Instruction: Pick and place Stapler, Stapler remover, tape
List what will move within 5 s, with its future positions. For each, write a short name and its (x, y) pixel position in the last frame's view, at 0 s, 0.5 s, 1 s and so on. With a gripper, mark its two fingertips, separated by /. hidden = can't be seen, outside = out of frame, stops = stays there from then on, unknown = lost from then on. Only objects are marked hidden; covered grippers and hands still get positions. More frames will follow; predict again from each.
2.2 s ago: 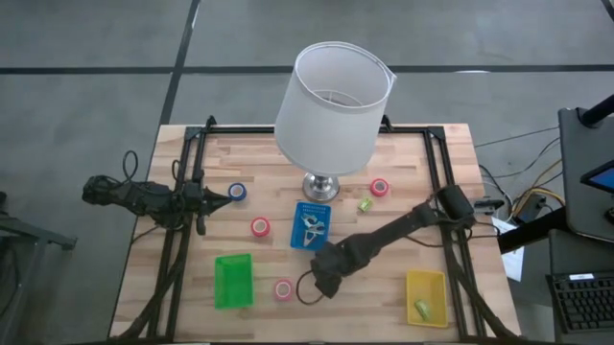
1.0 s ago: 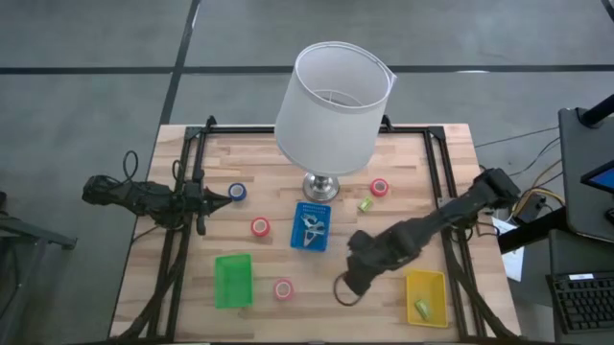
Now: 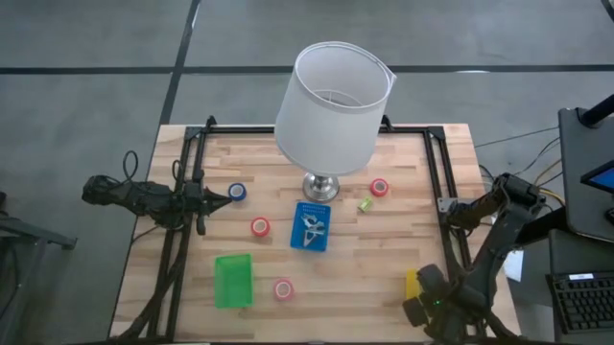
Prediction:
robot's right gripper: (429, 304)/(433, 302) (427, 313)/(431, 311) (425, 318)/(435, 314) (395, 281)/(406, 276) (376, 230)/(389, 230) (363, 209)/(375, 209) (362, 213)/(373, 205) (357, 210)/(370, 199) (360, 213)/(371, 201) (359, 211)/(368, 202) (359, 213)/(367, 205)

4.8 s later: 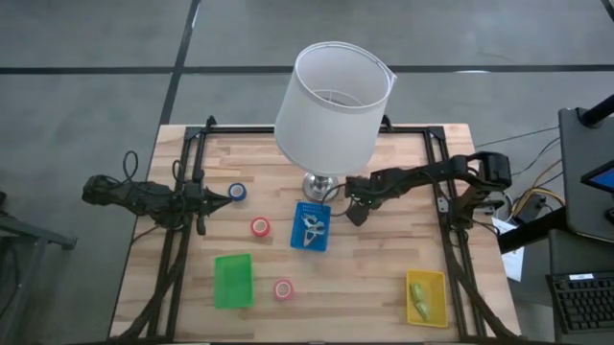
robot's right gripper: (359, 210)/(367, 202) (360, 219)/(370, 212) (375, 245)/(384, 239) (411, 287)/(422, 281) (424, 290)/(436, 286) (420, 294)/(433, 291) (423, 289)/(436, 286) (420, 293)/(438, 290) (394, 285)/(408, 283) (376, 215)/(392, 219) (385, 178)/(398, 183)

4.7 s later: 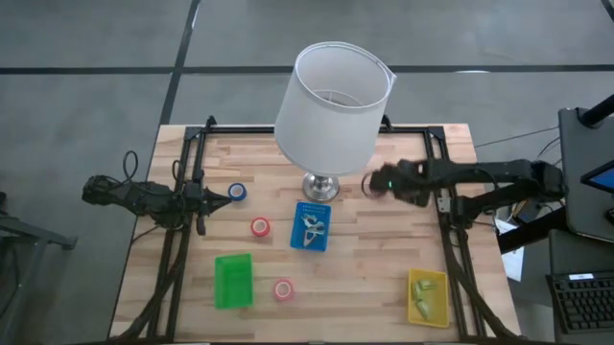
red tape roll: (379, 188) (378, 189) (377, 189) (376, 193) (368, 214) (345, 227) (308, 215) (271, 202) (270, 201) (260, 202) (247, 204)
robot's left gripper: (229, 199)/(229, 200) (229, 199)/(229, 200) (229, 199)/(229, 200) (229, 199)/(229, 200) (226, 192)/(226, 193) (218, 196)/(217, 197) (208, 190)/(196, 192) (231, 201)/(220, 206) (243, 198)/(235, 205) (255, 205)/(248, 212) (250, 203)/(248, 205)
robot's right gripper: (379, 192)/(394, 197) (384, 181)/(397, 186) (379, 192)/(391, 194) (382, 192)/(384, 193) (375, 211)/(376, 211) (347, 222)/(348, 222) (300, 209)/(302, 208) (278, 197)/(280, 196) (276, 198)/(278, 197) stops

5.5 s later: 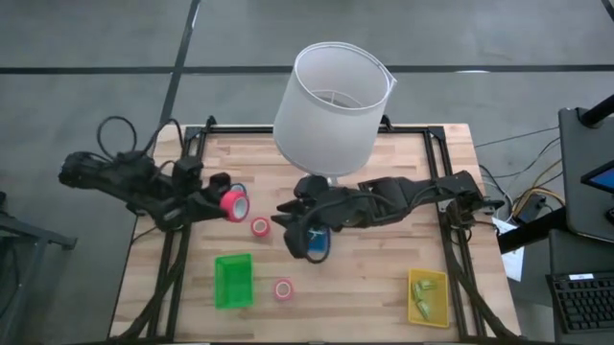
red tape roll: (235, 205) (236, 235) (237, 264) hidden hidden hidden (236, 272) stops
robot's left gripper: (214, 202)/(210, 204) (232, 229)/(232, 230) (237, 269)/(238, 271) (238, 286)/(238, 289) (238, 281)/(238, 285) (237, 280)/(236, 294) (236, 268)/(235, 279) (238, 266)/(234, 279) (269, 263)/(271, 275) (283, 274)/(284, 286) (286, 278)/(288, 290)
robot's right gripper: (274, 217)/(278, 209) (288, 224)/(292, 214) (285, 221)/(289, 214) (285, 225)/(288, 222) (291, 249)/(294, 247) (291, 273)/(294, 271) (288, 290)/(295, 286) (293, 292)/(301, 289) (311, 305)/(316, 300) (329, 276)/(329, 276) (370, 237)/(370, 237)

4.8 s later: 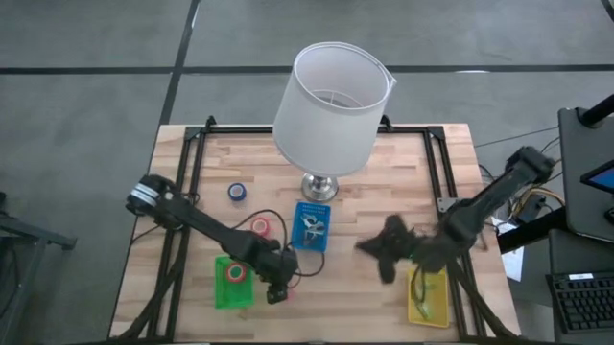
pink tape roll: (283, 289) (283, 289) (283, 289) (281, 287) (280, 284) (270, 277) (236, 260) (234, 264) stops
robot's left gripper: (285, 276)/(287, 288) (286, 276)/(288, 289) (284, 274)/(285, 284) (284, 278)/(284, 280) (285, 275)/(285, 277) (274, 266)/(274, 269) (237, 246)/(238, 249) (234, 258)/(235, 261) (233, 262)/(234, 265) (234, 260)/(237, 268) (241, 239)/(246, 251)
robot's right gripper: (354, 249)/(354, 249) (380, 222)/(380, 222) (388, 214)/(388, 214) stops

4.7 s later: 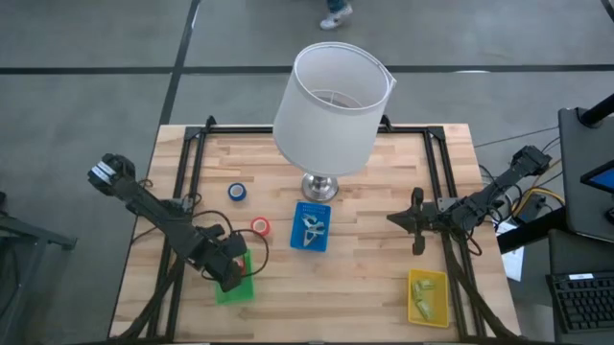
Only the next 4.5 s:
red tape roll: (260, 227) (260, 227) (260, 227) (260, 227) (259, 228) (256, 229) (246, 246) (236, 279) stops
robot's left gripper: (234, 259)/(238, 269) (240, 216)/(246, 226) (247, 195)/(254, 203) (253, 212)/(259, 220) (258, 216)/(263, 224) (261, 218)/(262, 219) (246, 235)/(246, 237) (231, 277)/(231, 280) (236, 279)/(237, 281) (235, 275)/(239, 282)

